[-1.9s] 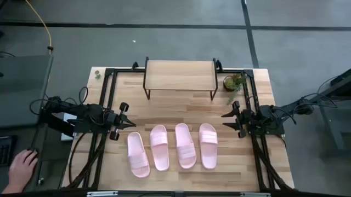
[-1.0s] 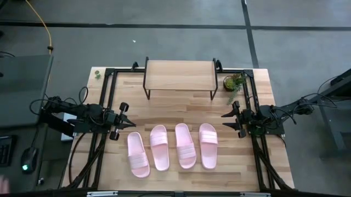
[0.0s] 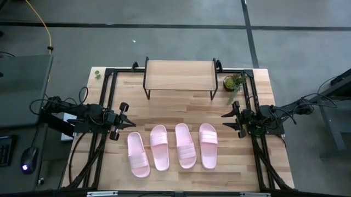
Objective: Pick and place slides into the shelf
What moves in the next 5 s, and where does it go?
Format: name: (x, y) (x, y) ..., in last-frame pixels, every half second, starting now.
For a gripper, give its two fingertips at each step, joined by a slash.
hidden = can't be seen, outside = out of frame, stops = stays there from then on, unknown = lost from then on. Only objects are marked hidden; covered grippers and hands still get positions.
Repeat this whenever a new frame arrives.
robot's left gripper: (136, 126)/(136, 126) (136, 126)/(136, 126) (136, 126)/(136, 126) (136, 126)/(136, 126) (136, 126)/(136, 126) (136, 126)/(136, 126) (136, 126)/(136, 126) (136, 125)/(135, 125) (137, 120)/(136, 122) (137, 113)/(135, 120) (131, 108)/(130, 116)
robot's right gripper: (222, 123)/(221, 117) (222, 123)/(221, 117) (222, 123)/(221, 117) (222, 123)/(221, 117) (222, 123)/(221, 116) (221, 123)/(221, 116) (221, 123)/(221, 116) (222, 123)/(221, 117) (223, 122)/(222, 116) (225, 120)/(224, 113) (228, 120)/(226, 113)

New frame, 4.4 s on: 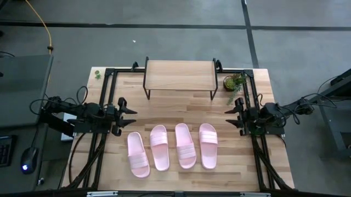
robot's left gripper: (137, 114)/(136, 121) (131, 109)/(129, 116) (132, 109)/(130, 115) stops
robot's right gripper: (225, 120)/(224, 113) (227, 121)/(225, 114) (233, 119)/(231, 112) (224, 123)/(222, 116) (202, 130)/(202, 122) (202, 135)/(203, 128) (206, 136)/(207, 129) (209, 145)/(210, 139) (209, 147)/(210, 141) (208, 145)/(209, 139) (207, 144)/(208, 139)

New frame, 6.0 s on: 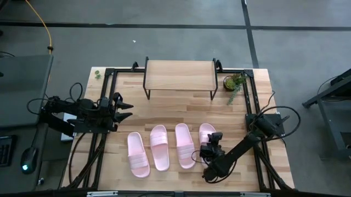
pink slide sandal: (208, 146) (208, 146) (208, 146) (209, 145) (209, 144) (211, 142) (211, 141) (210, 135) (210, 128) (209, 121) (208, 115)
robot's right gripper: (207, 139)/(208, 134) (207, 138)/(208, 133) (207, 137)/(208, 135) (208, 136)/(208, 136) (207, 135)/(208, 135) (212, 133)/(212, 133) (210, 131)/(210, 131) (211, 124)/(211, 124) (210, 117)/(210, 117) (210, 111)/(210, 111) (209, 104)/(209, 104)

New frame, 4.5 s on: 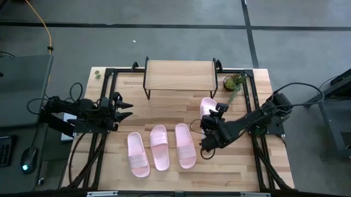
pink slide sandal: (209, 121) (208, 115) (204, 106) (206, 93) (206, 84) (205, 77) (205, 75) (206, 76) stops
robot's right gripper: (210, 111)/(210, 111) (209, 104)/(209, 104) (203, 95)/(203, 95) (207, 80)/(207, 80) (203, 72)/(203, 72) (205, 65)/(205, 65) (203, 64)/(203, 64) (204, 65)/(204, 65) (206, 67)/(206, 67) (205, 68)/(205, 68) (205, 70)/(205, 67)

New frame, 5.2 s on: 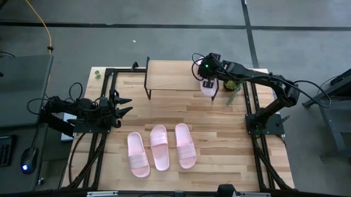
robot's left gripper: (132, 101)/(133, 107) (132, 101)/(133, 107) (132, 101)/(133, 107) (132, 101)/(133, 107) (132, 101)/(133, 107) (132, 101)/(133, 107) (134, 106)/(133, 112) (135, 116)/(132, 122) (138, 120)/(135, 126) (142, 128)/(140, 133) (145, 129)/(143, 134)
robot's right gripper: (204, 71)/(205, 67) (204, 72)/(205, 68) (205, 73)/(206, 68) (205, 75)/(207, 71) (204, 76)/(205, 72) (196, 90)/(197, 86) (188, 103)/(189, 98) (186, 113)/(186, 108) (181, 126)/(181, 121) (182, 129)/(182, 124) (181, 129)/(182, 124)

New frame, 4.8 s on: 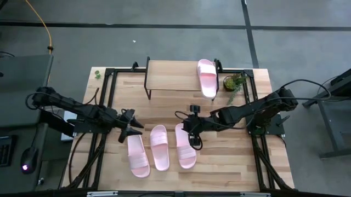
robot's left gripper: (144, 128)/(142, 134) (146, 130)/(145, 135) (149, 132)/(148, 137) (151, 130)/(151, 135) (153, 131)/(152, 135) (157, 134)/(156, 139) (157, 137)/(156, 142) (157, 139)/(156, 143) (156, 140)/(155, 143) (156, 142)/(156, 142) (159, 143)/(159, 143)

